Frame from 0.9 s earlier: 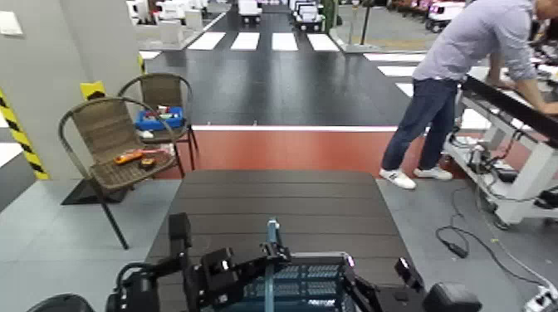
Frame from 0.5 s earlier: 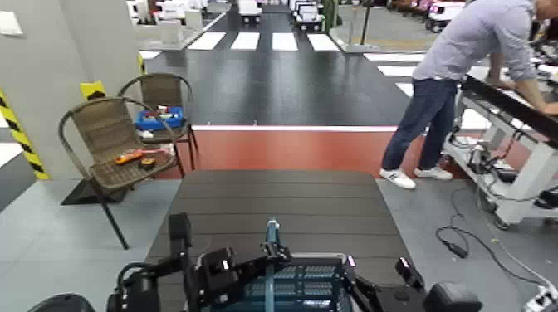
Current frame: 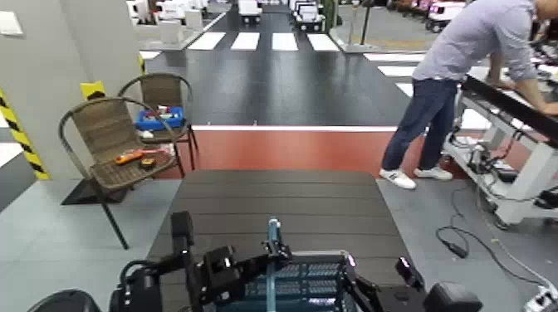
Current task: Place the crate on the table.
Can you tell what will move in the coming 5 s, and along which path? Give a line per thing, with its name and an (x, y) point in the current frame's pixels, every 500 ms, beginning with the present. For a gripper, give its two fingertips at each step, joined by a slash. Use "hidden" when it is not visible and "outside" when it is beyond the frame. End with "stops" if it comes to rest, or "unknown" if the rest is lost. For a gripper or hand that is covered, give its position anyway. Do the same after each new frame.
blue plastic crate with handle: (274, 300) (271, 284) (272, 271) (273, 263) (277, 260) stops
left gripper: (290, 251)/(288, 257) (286, 233)/(283, 240) (287, 218)/(284, 225) (292, 210)/(289, 216) (297, 206)/(293, 213) (296, 206)/(293, 213) (295, 202)/(290, 212) (293, 194)/(285, 210) (282, 186)/(271, 204) (258, 183)/(250, 193) (225, 194)/(229, 206)
right gripper: (348, 255)/(402, 258) (347, 257)/(400, 259) (346, 257)/(398, 259) (344, 256)/(396, 258) (341, 254)/(393, 257) (340, 254)/(391, 256) (339, 254)/(390, 255) (340, 254)/(391, 255) (342, 255)/(393, 256) (343, 256)/(395, 257) (346, 256)/(397, 258)

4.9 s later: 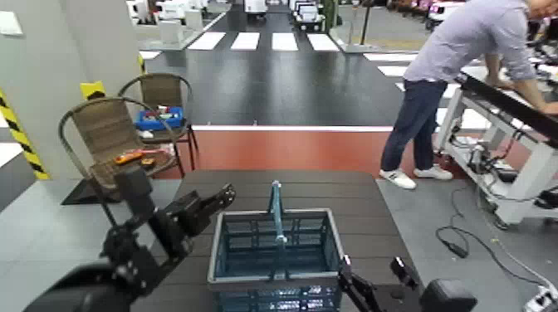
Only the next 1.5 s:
left gripper: (231, 187)/(234, 197) (203, 225)/(208, 243) (175, 243)/(203, 254) (146, 261)/(197, 266)

